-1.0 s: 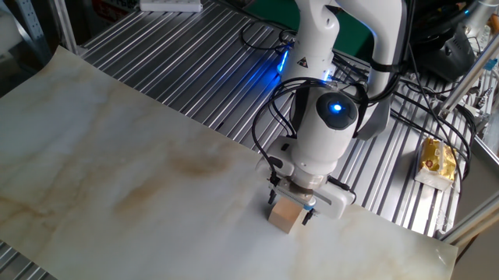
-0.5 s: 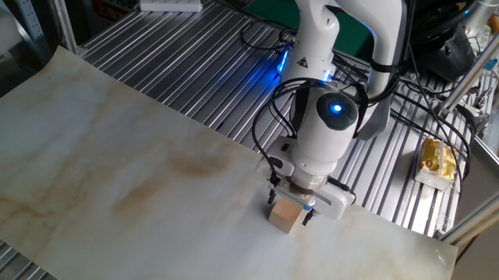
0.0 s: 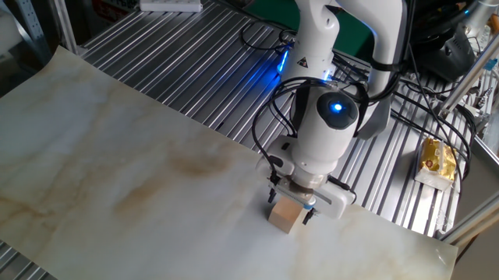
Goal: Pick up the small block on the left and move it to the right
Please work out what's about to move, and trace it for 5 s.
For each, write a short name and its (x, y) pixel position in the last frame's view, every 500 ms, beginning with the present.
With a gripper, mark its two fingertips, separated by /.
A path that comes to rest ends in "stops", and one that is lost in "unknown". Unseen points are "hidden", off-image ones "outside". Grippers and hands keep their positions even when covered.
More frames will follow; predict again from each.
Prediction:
gripper: (273, 203)/(303, 221) (274, 196)/(305, 215) (275, 187)/(306, 206) (274, 174)/(306, 193) (274, 174)/(306, 193) (274, 174)/(306, 193) (285, 178)/(294, 184) (279, 173)/(279, 173) (269, 164)/(269, 164) (263, 161)/(263, 161) (259, 159)/(259, 159)

